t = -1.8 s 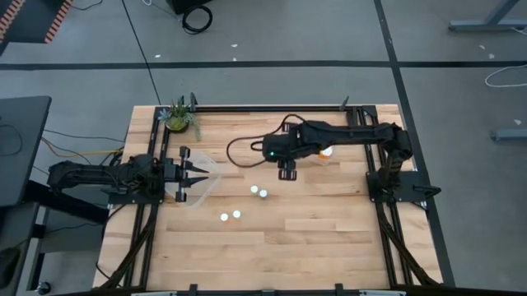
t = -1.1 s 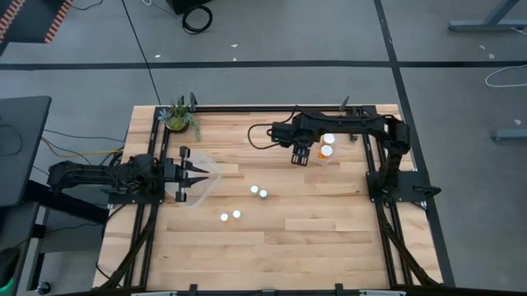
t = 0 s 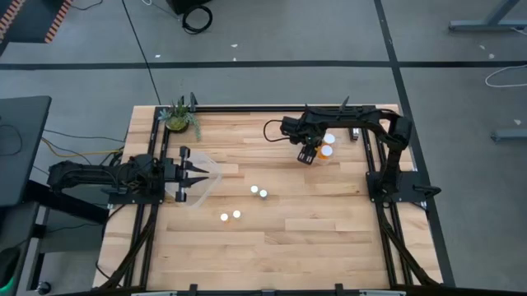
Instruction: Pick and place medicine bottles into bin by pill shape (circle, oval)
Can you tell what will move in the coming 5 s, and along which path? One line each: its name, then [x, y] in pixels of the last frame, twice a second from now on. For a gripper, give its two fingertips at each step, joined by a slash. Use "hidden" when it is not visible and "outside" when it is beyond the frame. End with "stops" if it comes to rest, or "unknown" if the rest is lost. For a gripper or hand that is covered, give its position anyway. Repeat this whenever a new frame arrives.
robot's right gripper: [312, 152]/[315, 144] [303, 148]/[308, 140] [295, 146]/[299, 139] [293, 147]/[298, 140] [294, 148]/[299, 140] [296, 149]/[301, 141] [296, 150]/[302, 140] [294, 143]/[300, 133] [296, 138]/[302, 126] [304, 142]/[307, 127] [311, 151]/[313, 136]

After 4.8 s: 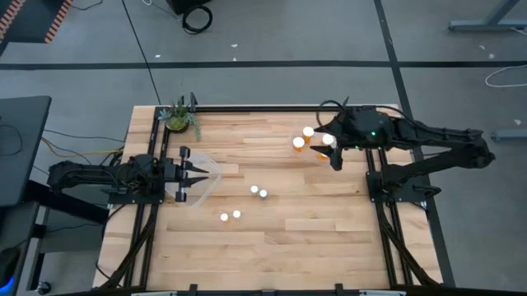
robot's right gripper: [311, 147]/[314, 132] [316, 155]/[316, 138] [327, 161]/[326, 144] [323, 163]/[323, 149] [324, 169]/[323, 154] [322, 174]/[322, 160] stops

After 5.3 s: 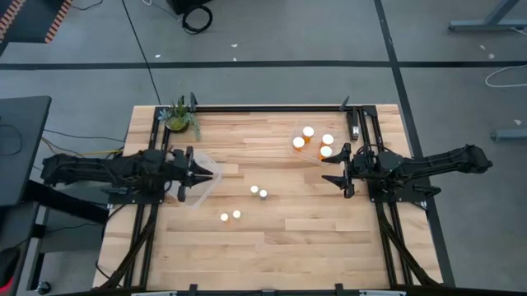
robot's left gripper: [213, 175]/[213, 178] [223, 182]/[223, 188] [228, 195]/[229, 201] [226, 206]/[228, 214] [224, 211]/[228, 223] [223, 215]/[226, 227] [223, 217]/[225, 224] [221, 217]/[222, 222] [210, 203]/[212, 208] [203, 185]/[205, 190] [193, 170]/[196, 175]

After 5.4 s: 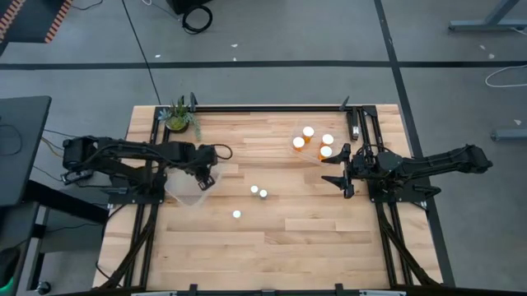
robot's left gripper: [205, 169]/[207, 173] [211, 173]/[213, 177] [206, 171]/[210, 180] [214, 163]/[218, 172] [240, 176]/[242, 186] [249, 185]/[250, 197] [253, 187]/[254, 195] [252, 187]/[252, 193] [235, 176]/[236, 183] [213, 174]/[216, 180] [196, 171]/[201, 176]

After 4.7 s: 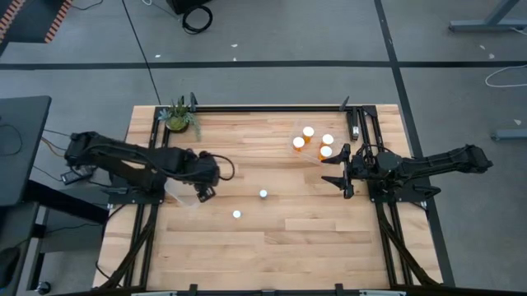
robot's left gripper: [203, 174]/[206, 180] [197, 170]/[201, 174] [197, 164]/[202, 167] [197, 166]/[203, 170] [199, 161]/[207, 167] [219, 158]/[226, 164] [247, 182]/[253, 190] [254, 193]/[258, 203] [261, 188]/[264, 199] [263, 190]/[265, 198] [264, 191]/[266, 197]

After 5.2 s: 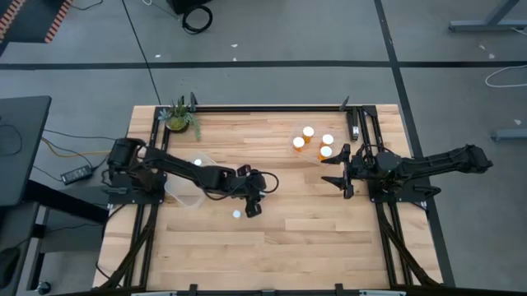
small purple bottle with white cap: [261, 193] hidden hidden hidden hidden hidden hidden [277, 182] [286, 180] [293, 177] [296, 174]
robot's left gripper: [262, 190]/[264, 196] [249, 187]/[250, 191] [244, 176]/[249, 186] [245, 175]/[250, 185] [249, 176]/[252, 180] [255, 173]/[256, 178] [266, 174]/[266, 180] [277, 181]/[276, 186] [290, 178]/[289, 184] [294, 175]/[292, 181] [297, 171]/[296, 178]
robot's right gripper: [321, 177]/[320, 162] [321, 177]/[320, 162] [321, 177]/[320, 162] [320, 177]/[320, 163] [320, 177]/[320, 163] [320, 177]/[320, 163] [320, 178]/[320, 163] [320, 178]/[320, 162] [323, 173]/[323, 158] [316, 175]/[314, 161] [301, 180]/[297, 165]

